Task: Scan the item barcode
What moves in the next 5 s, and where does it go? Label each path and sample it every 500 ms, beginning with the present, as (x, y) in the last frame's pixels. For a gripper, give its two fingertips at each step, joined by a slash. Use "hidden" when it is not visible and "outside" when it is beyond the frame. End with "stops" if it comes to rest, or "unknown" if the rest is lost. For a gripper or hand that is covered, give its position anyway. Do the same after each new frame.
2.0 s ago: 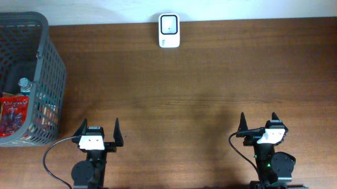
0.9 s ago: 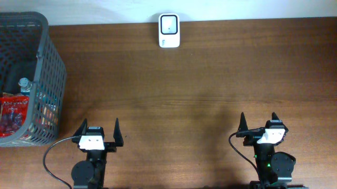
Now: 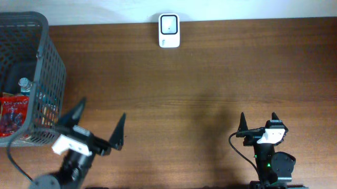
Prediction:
blue mouthwash bottle: (34, 93) hidden hidden hidden (34, 93) (34, 93) (28, 84) (33, 46) (173, 47) (203, 71) (207, 77)
robot's left gripper: (85, 98)/(122, 113) (60, 53)/(96, 49) outside (12, 93)/(22, 66) (22, 103)/(34, 79) (30, 105)/(40, 86) (35, 97)/(39, 89) outside (165, 44)/(174, 41) (198, 70)/(206, 70) (202, 74)/(216, 75)

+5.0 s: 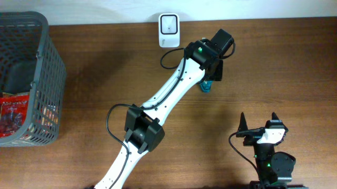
red snack bag: (13, 115) (13, 115) (13, 115) (12, 115) (10, 115) (45, 111) (103, 102) (162, 94) (175, 91) (177, 90) (180, 89)
robot's left gripper: (202, 74)/(216, 75) (130, 25)/(161, 19) outside (9, 117)/(36, 105) (13, 125)/(19, 122) outside (124, 43)/(127, 42) (167, 89)/(177, 89) (154, 90)/(154, 90) (178, 91)/(178, 91) (160, 95)/(160, 95)

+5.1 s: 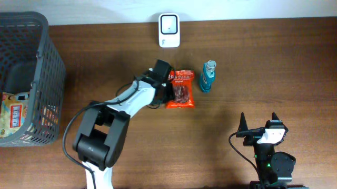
red snack bag: (180, 89) (184, 89) (186, 89) (190, 88) stops
yellow snack bag: (16, 115) (16, 115) (16, 115) (16, 115) (16, 115) (16, 115) (16, 115) (12, 103) (25, 53) (127, 54) (163, 90)
robot's left gripper: (166, 98)/(166, 98) (166, 88)/(166, 88) (175, 89)/(175, 89) (141, 74)/(147, 73) outside (7, 106)/(33, 102) (18, 116)/(38, 114) (22, 117)/(22, 117) outside (133, 56)/(133, 56) (168, 83)/(168, 83)

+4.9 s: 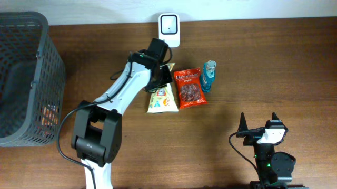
small orange pack: (50, 115) (50, 115) (50, 115) (50, 115) (43, 112) (36, 108) hidden (129, 48) (143, 82) (145, 92) (143, 93)
robot's left gripper: (162, 85)/(162, 85) (164, 79)/(179, 76) outside (18, 110)/(37, 101) (44, 120)/(51, 116) (36, 112)/(36, 112) outside (107, 29)/(107, 29) (146, 90)/(146, 90) (138, 88)/(138, 88) (149, 93)/(149, 93)

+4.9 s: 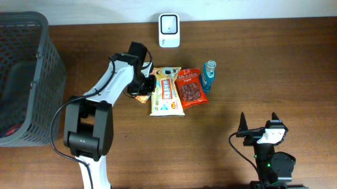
small black and red packet: (15, 130) (15, 130) hidden (15, 130) (15, 130) (15, 130) hidden hidden (111, 42) (122, 57) (135, 75)
robot's left gripper: (151, 94)/(151, 94) (146, 62)/(146, 62) outside/(0, 53) (1, 122)/(13, 99) (8, 140)/(18, 116) (14, 134)/(19, 121) (18, 129)/(20, 126) outside (78, 28)/(80, 27) (151, 83)/(152, 83) (123, 61)/(147, 58)

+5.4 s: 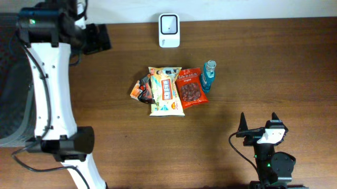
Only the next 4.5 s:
blue mouthwash bottle: (207, 77) (207, 77) (207, 77) (207, 77) (207, 77) (207, 77) (214, 76) (234, 76) (249, 125) (251, 141)
robot's left gripper: (78, 53)/(107, 44) (69, 59)/(97, 47) stops
robot's right gripper: (244, 114)/(271, 113) (230, 120)/(260, 106) (245, 110)/(280, 89) (233, 84)/(253, 86) (195, 70)/(214, 71) (203, 61)/(220, 63) (214, 62)/(223, 64) (252, 65)/(256, 67) (257, 88)/(266, 92) (242, 111)/(258, 115)

